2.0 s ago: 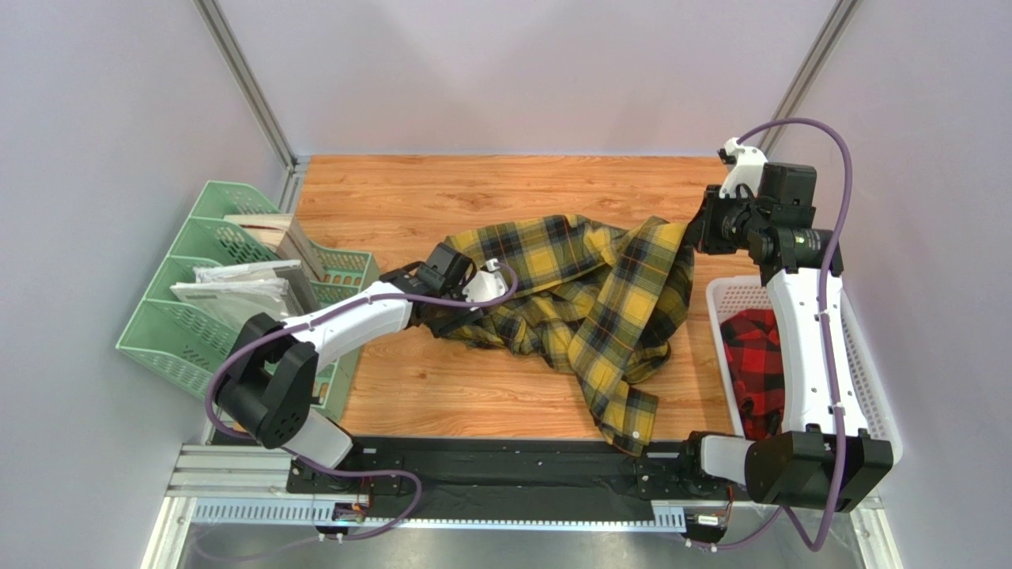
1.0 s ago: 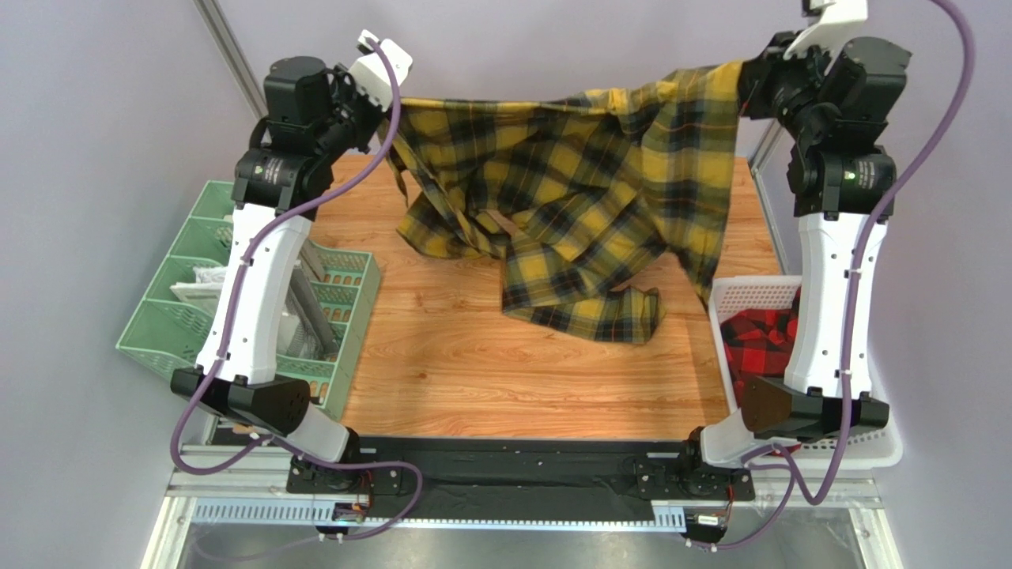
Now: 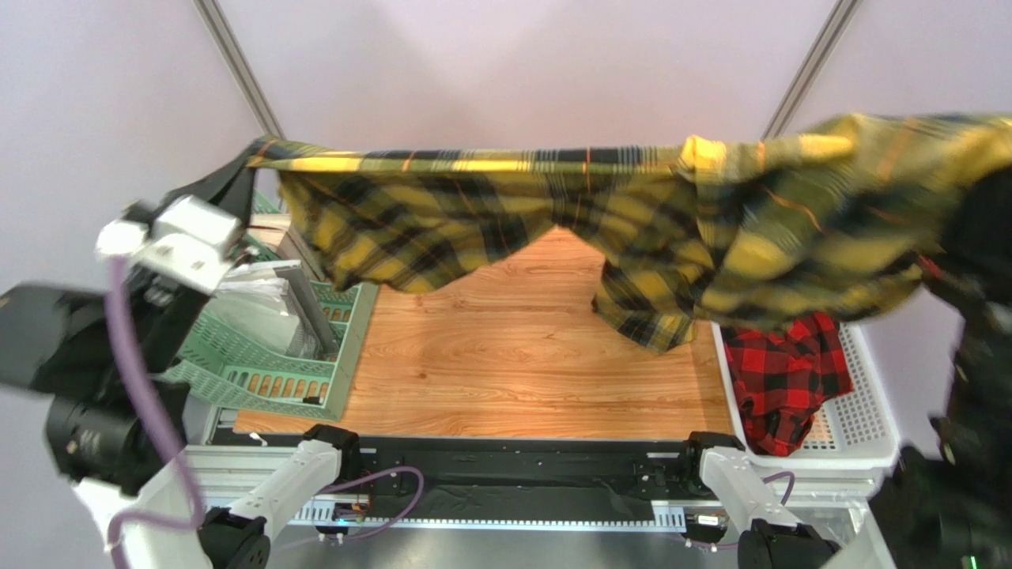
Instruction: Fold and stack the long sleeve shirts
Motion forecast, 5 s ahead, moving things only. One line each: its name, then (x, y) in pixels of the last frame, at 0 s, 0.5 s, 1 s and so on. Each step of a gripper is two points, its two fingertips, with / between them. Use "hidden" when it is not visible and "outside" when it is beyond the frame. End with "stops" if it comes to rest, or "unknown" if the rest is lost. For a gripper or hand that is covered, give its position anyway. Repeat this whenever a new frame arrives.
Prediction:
yellow plaid long sleeve shirt: (672, 217) (570, 307) (561, 316) (555, 301) (552, 299) (552, 299) (552, 299) (551, 304) (549, 312) stops
robot's left gripper: (265, 134)/(265, 134) (315, 96)/(315, 96) (423, 174)/(423, 174) (412, 172)/(430, 189) (430, 272)/(439, 285) (428, 311)/(435, 324) (433, 298)/(441, 311) (427, 330)/(428, 333) (412, 366)/(413, 369) (423, 342)/(425, 347) (428, 289)/(431, 294)
robot's right gripper: outside (924, 3)/(924, 3) (664, 127)/(669, 125) (653, 128)/(698, 111) (632, 266)/(653, 263) (628, 318)/(654, 318) (629, 318)/(656, 319) (631, 332)/(656, 332) (631, 353)/(658, 353) (632, 339)/(660, 341) (638, 324)/(638, 324)

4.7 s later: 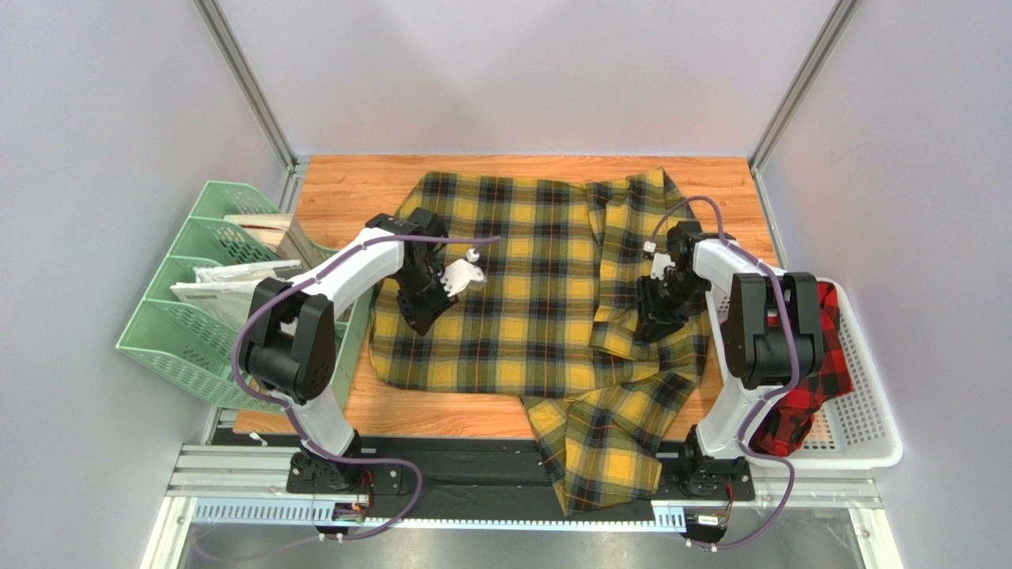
robot's left gripper: (423, 330)/(425, 335) (431, 222)/(436, 228) (435, 234)/(439, 240) (432, 224)/(438, 231) (433, 196)/(439, 204) (418, 294)/(421, 299) (424, 295)/(427, 301) (431, 175)/(444, 192) (434, 165)/(444, 179) (437, 177)/(443, 194) (441, 195)/(441, 195)
robot's right gripper: (637, 338)/(647, 339) (639, 298)/(639, 298) (629, 332)/(654, 337) (629, 313)/(654, 323) (637, 311)/(637, 311) (642, 321)/(642, 321) (647, 330)/(647, 330) (640, 295)/(640, 295) stops

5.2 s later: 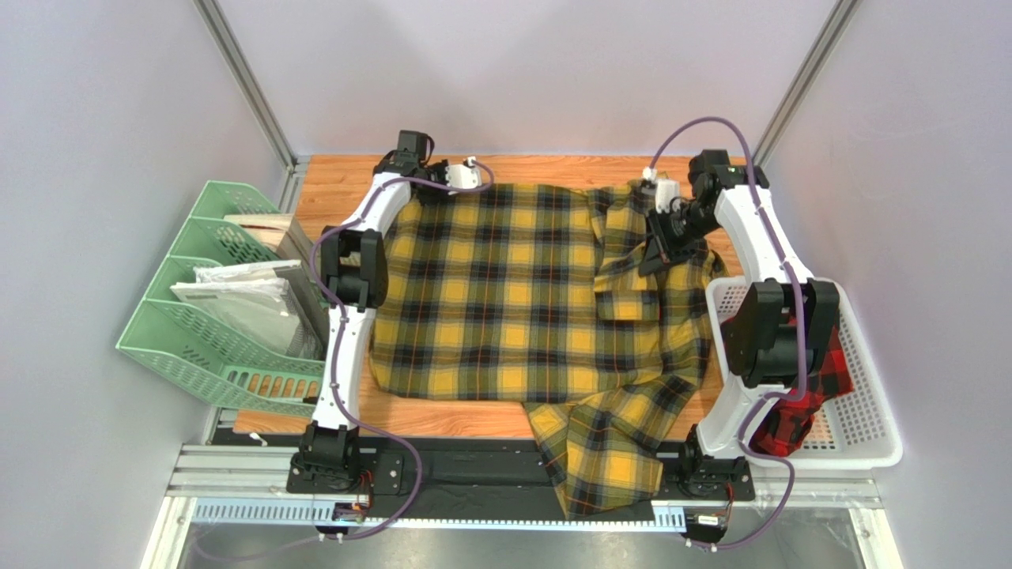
yellow plaid long sleeve shirt: (549, 318) (548, 315) (547, 323) (547, 334) (547, 340) stops
robot's left gripper: (441, 192)/(441, 192) (438, 165)/(438, 165) (428, 175)/(428, 175) (417, 214)/(417, 214) (416, 277)/(416, 277) (414, 290)/(414, 296) (438, 237)/(445, 276) (509, 288)/(513, 340) (560, 269)/(569, 314) (560, 276)/(566, 316) (566, 272)/(570, 308)
robot's right gripper: (643, 274)/(643, 274) (656, 231)/(656, 231) (667, 251)/(667, 251) (669, 283)/(669, 283) (675, 286)/(675, 286) (664, 293)/(664, 293) (621, 311)/(621, 311) (584, 282)/(584, 282) (577, 268)/(577, 268) (580, 259)/(580, 259) (579, 274)/(579, 274)

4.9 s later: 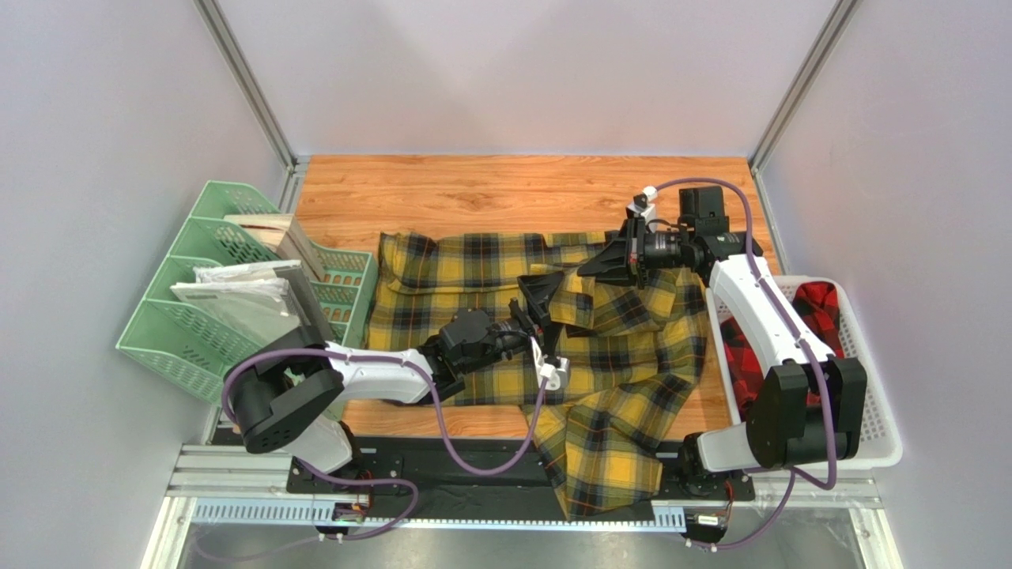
robot's left gripper: (565, 276)/(568, 312) (564, 274)/(568, 292) (563, 286)/(563, 286) (546, 337)/(546, 337) (540, 353)/(540, 353) (539, 356)/(539, 356) (527, 277)/(527, 277) (446, 264)/(446, 264) (432, 256)/(432, 256) (410, 260)/(429, 264) (435, 281)/(450, 290)
robot's right gripper: (579, 274)/(579, 274) (585, 273)/(585, 273) (589, 279)/(595, 295) (648, 227)/(654, 227) (675, 228)/(678, 228) (679, 273)/(681, 272) (648, 245)/(665, 239) (640, 269)/(654, 266) (644, 264)/(659, 260) (642, 250)/(658, 245) (638, 283)/(650, 278)

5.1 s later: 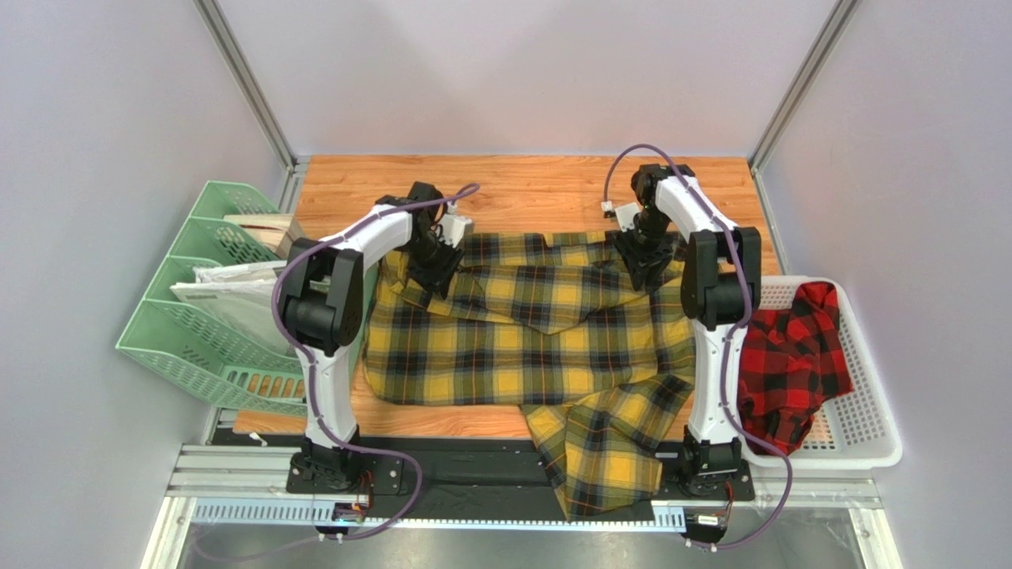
yellow plaid long sleeve shirt: (547, 343) (544, 314) (545, 311) (543, 307) (542, 305) (542, 305) (542, 305) (542, 305) (538, 290) (533, 279) (531, 277)
robot's left gripper: (431, 290)/(445, 297) (414, 236)/(426, 241) (439, 259)/(452, 269) (418, 262)/(429, 270) (415, 257)/(427, 267) (498, 330)/(496, 351) (529, 413)/(513, 436) (543, 423)/(538, 429) (581, 370)/(581, 370) (512, 280)/(516, 279) (532, 241)/(545, 250)
robot's right gripper: (638, 288)/(649, 284) (628, 241)/(639, 235) (633, 250)/(651, 240) (649, 306)/(659, 300) (657, 292)/(669, 286) (654, 330)/(667, 326) (634, 328)/(645, 325) (629, 333)/(640, 329) (634, 294)/(645, 291) (642, 261)/(660, 257) (655, 264)/(668, 259)

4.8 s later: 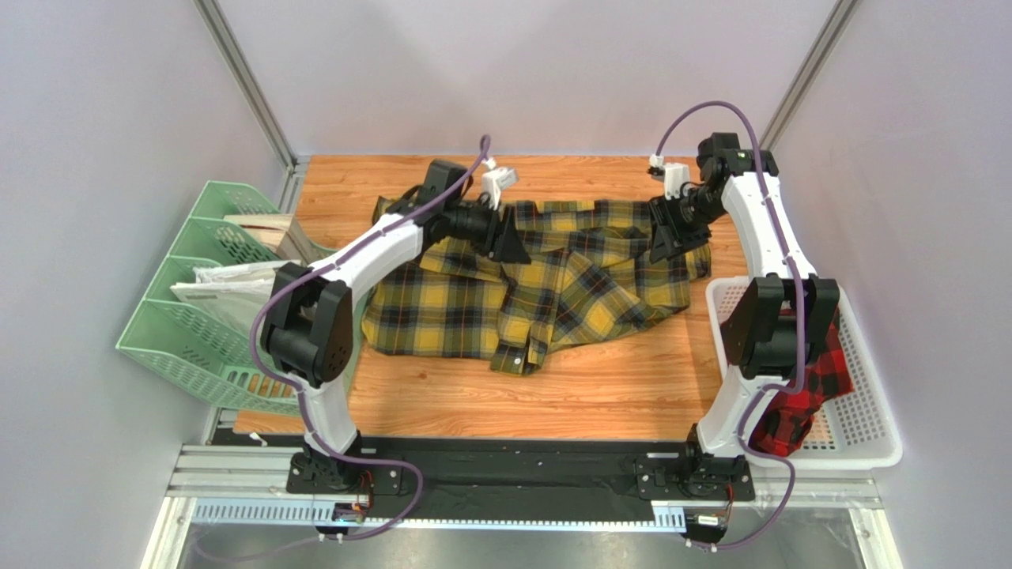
yellow plaid long sleeve shirt: (531, 277) (531, 277) (531, 277) (531, 277) (531, 282) (536, 308) (536, 313) (536, 313) (536, 313) (538, 315) (544, 320)
robot's left gripper: (522, 255)/(532, 261) (521, 286)/(537, 295) (526, 332)/(536, 356) (527, 352)/(527, 352) (530, 374)/(530, 374) (488, 497)/(480, 504) (461, 356)/(462, 372) (427, 338)/(434, 351) (393, 339)/(393, 354) (385, 352)/(385, 352) (393, 362)/(393, 362)
robot's right gripper: (653, 261)/(666, 258) (648, 312)/(666, 304) (651, 297)/(651, 297) (651, 305)/(651, 305) (654, 308)/(654, 308) (664, 329)/(664, 329) (661, 354)/(678, 329) (633, 371)/(639, 345) (637, 371)/(641, 356) (647, 366)/(647, 366) (662, 384)/(662, 384)

